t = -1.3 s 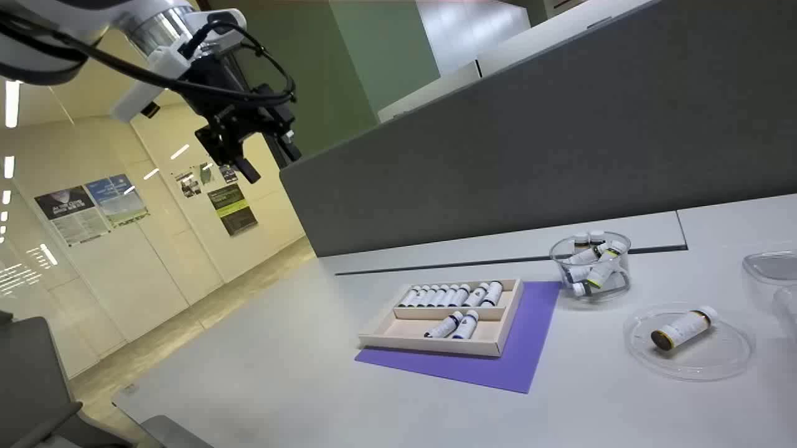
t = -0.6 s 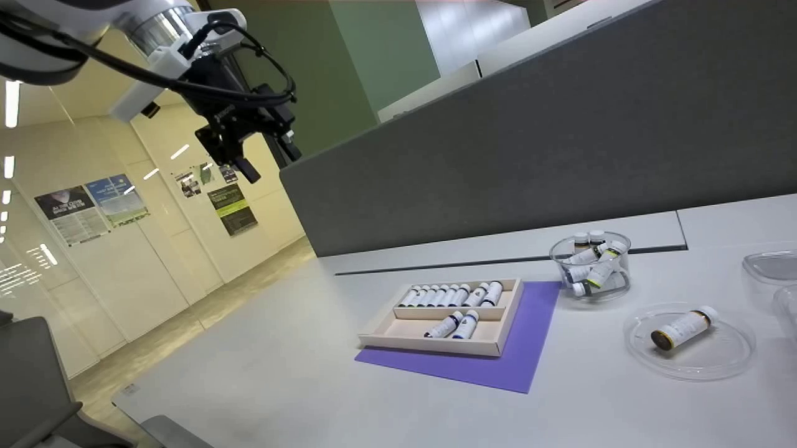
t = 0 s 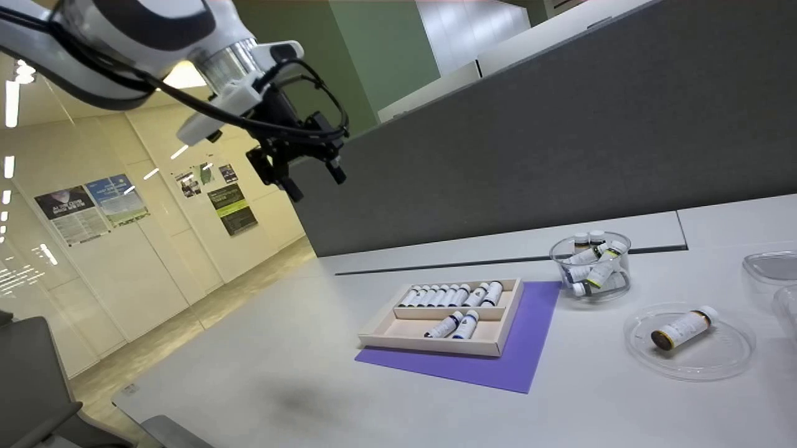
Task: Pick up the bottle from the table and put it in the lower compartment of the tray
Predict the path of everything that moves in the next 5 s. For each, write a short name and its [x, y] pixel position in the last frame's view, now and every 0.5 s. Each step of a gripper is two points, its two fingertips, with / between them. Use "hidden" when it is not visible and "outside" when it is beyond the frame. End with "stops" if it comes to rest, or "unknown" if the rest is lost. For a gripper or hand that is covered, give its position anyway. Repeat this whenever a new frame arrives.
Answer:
small brown bottle with white label: [684, 329] [684, 329] [684, 329] [684, 329] [684, 329] [684, 329] [684, 329] [679, 328] [672, 328] [666, 330] [673, 331]
gripper: [340, 180]/[300, 197] [400, 238]/[358, 248] [455, 248]/[409, 257] [562, 238]/[500, 246] [610, 248]/[539, 253] [617, 253]/[545, 256] [714, 281]/[629, 270] [716, 309]/[651, 294] [678, 305]/[657, 300] [689, 316]/[633, 299] [714, 331]/[633, 305]

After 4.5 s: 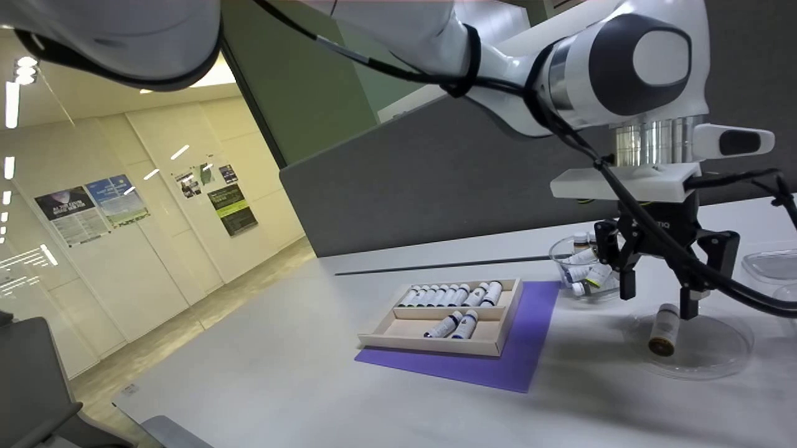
small brown bottle with white label: [665, 330] [672, 331] [663, 331] [629, 318] [543, 311] [447, 309] [414, 321] [392, 325] [391, 314] [395, 316] [398, 319]
gripper: [687, 316]/[633, 300] [715, 330]/[634, 304] [682, 345]/[633, 327] [645, 332]/[629, 326] [559, 279]/[545, 275] [457, 314]/[445, 313] [405, 333]/[395, 333] [399, 329]/[390, 328] [398, 315]/[389, 314] [408, 307]/[400, 306] [410, 316]/[401, 315]

